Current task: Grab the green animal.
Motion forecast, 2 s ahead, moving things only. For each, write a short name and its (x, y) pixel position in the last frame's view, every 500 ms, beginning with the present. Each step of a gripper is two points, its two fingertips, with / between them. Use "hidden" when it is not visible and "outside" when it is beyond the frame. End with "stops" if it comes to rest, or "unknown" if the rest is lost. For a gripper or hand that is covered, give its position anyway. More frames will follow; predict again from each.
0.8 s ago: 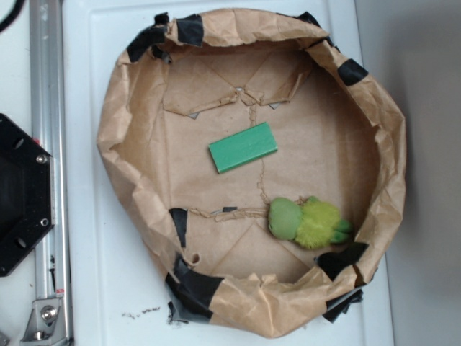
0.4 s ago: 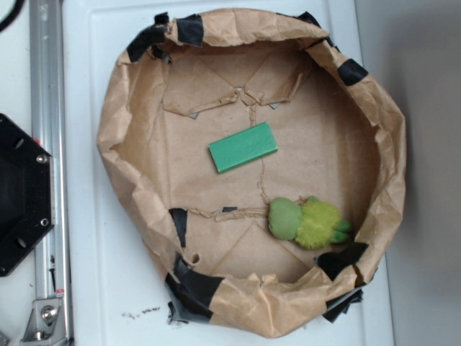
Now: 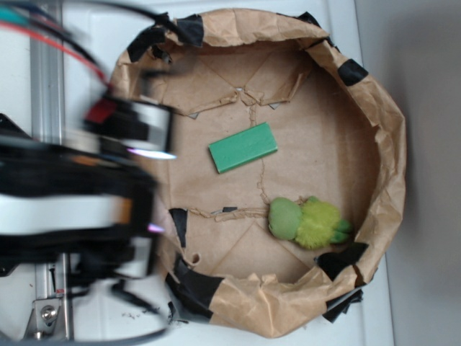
green plush animal: (308, 222) (308, 222) (309, 232) hidden (269, 150)
black robot gripper: (174, 156)/(163, 230) (282, 172)/(265, 244) (308, 212)/(297, 251) (291, 202)/(282, 240) (268, 130)/(262, 169)

